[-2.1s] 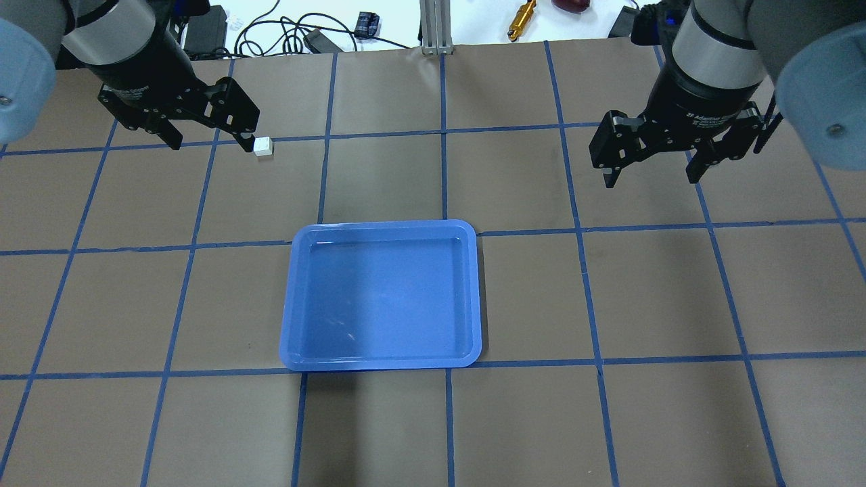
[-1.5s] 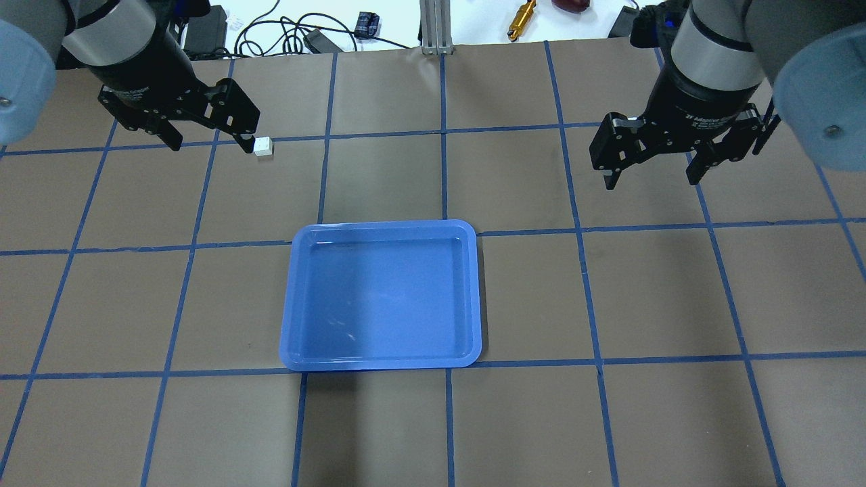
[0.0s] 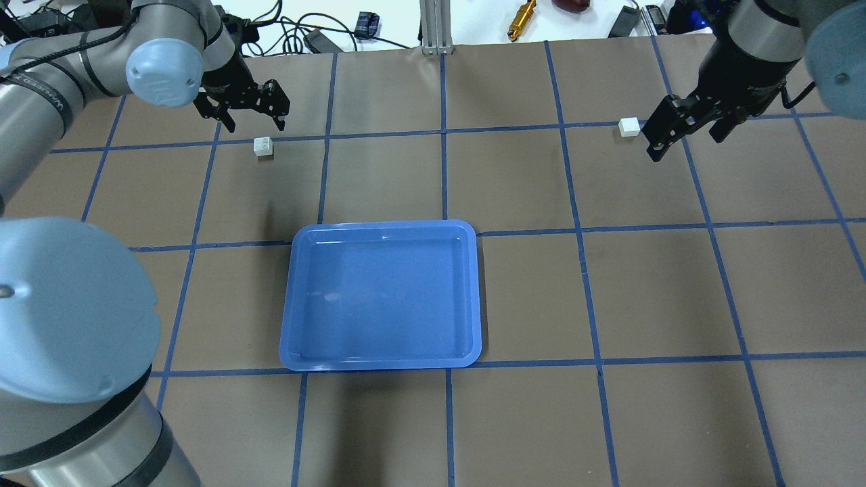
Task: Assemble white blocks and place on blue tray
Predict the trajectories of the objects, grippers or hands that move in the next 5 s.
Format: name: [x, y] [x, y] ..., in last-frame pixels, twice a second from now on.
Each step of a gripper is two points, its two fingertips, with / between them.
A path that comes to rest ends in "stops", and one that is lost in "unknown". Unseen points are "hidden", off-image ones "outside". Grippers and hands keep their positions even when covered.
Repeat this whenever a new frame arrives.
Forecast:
white block: [262, 147] [262, 147] [262, 147] [262, 147] [265, 144] [285, 161] [307, 192] [329, 221] [354, 261] [370, 275] [378, 285]
robot's left gripper: [236, 129]/[281, 127] [230, 138]/[272, 135] [237, 145]/[276, 142] [247, 149]/[274, 146] [257, 144]/[272, 143] [286, 163]/[303, 162] [299, 196]/[317, 195] [329, 243]/[347, 241] [349, 266]/[367, 263] [363, 274]/[381, 271] [372, 287]/[391, 285]
robot's right gripper: [654, 155]/[711, 138] [680, 134]/[716, 104] [682, 129]/[696, 92] [672, 135]/[678, 98] [664, 139]/[664, 102] [668, 134]/[663, 97] [656, 131]/[650, 94] [654, 134]/[648, 100] [652, 141]/[644, 108] [648, 143]/[638, 110] [641, 144]/[632, 113]

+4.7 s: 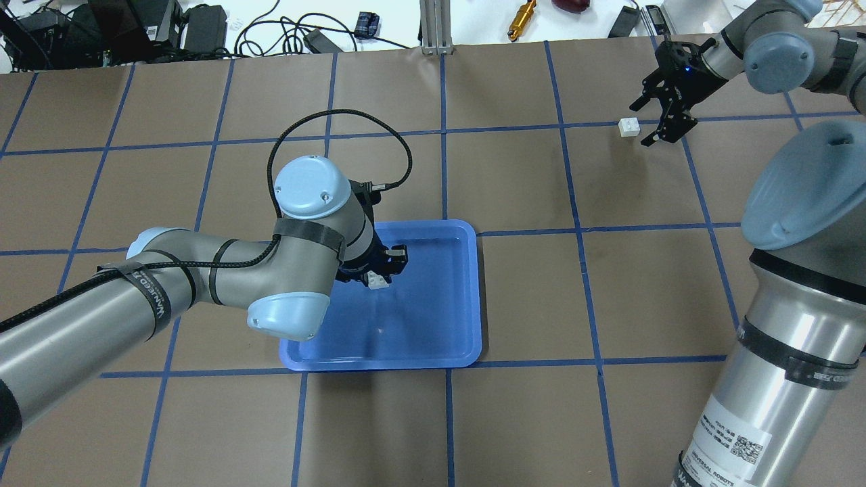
white block: [629, 127] [629, 127] [629, 128] [622, 122] [609, 111] [581, 126] [545, 168] [516, 202] [484, 230] [450, 252] [434, 266]
robot's left gripper: [369, 280]/[388, 277] [371, 294]/[390, 292] [370, 298]/[388, 296] [368, 298]/[386, 296] [354, 299]/[395, 294] [349, 297]/[397, 291] [345, 296]/[393, 292] [332, 290]/[380, 285] [325, 289]/[372, 283] [339, 298]/[366, 294] [356, 298]/[357, 298]
robot's right gripper: [644, 143]/[634, 110] [640, 144]/[631, 114] [635, 138]/[630, 123] [629, 128]/[624, 115] [614, 120]/[609, 106] [578, 144]/[574, 129] [550, 180]/[547, 164] [515, 221]/[515, 204] [471, 249]/[472, 231] [447, 269]/[446, 250] [435, 286]/[434, 267]

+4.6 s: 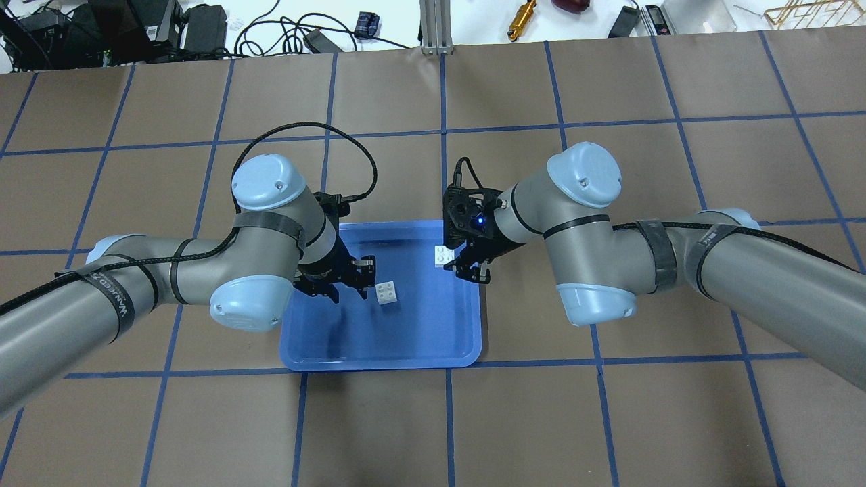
white block: [444, 256] [432, 269] [423, 278] [418, 281] [414, 284] [411, 283] [410, 282] [408, 285] [406, 289] stops
robot's left gripper: [343, 298]/[363, 295] [359, 299]/[359, 299] [367, 301]/[367, 301] [372, 302]/[372, 302] [373, 304]/[373, 304] [373, 297]/[374, 297] stops
robot's right gripper: [445, 271]/[445, 253] [433, 287]/[432, 269] [429, 289]/[427, 271] [419, 295]/[418, 277] [418, 295]/[417, 277] [415, 292]/[415, 274] [414, 292]/[414, 274] [409, 298]/[409, 280] [408, 303]/[408, 286] [405, 306]/[405, 288] [403, 315]/[408, 278]

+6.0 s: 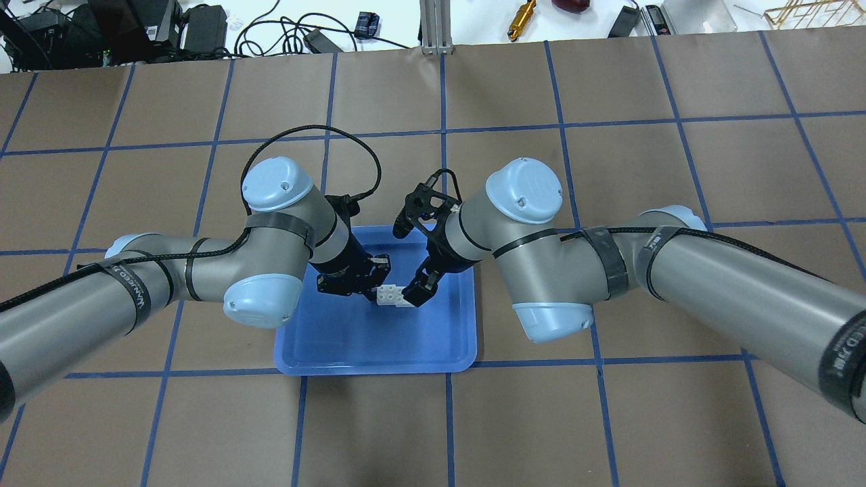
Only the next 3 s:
robot's left gripper: [374, 296]/[375, 296] [374, 296]/[375, 296] [372, 280]/[373, 280] [351, 237]/[351, 237] [303, 197]/[305, 197] [252, 177]/[265, 177] [203, 157]/[266, 158]
robot's right gripper: [408, 292]/[432, 252] [453, 240]/[493, 216] [536, 181]/[590, 171] [592, 174]/[657, 170] [607, 181]/[678, 181] stops

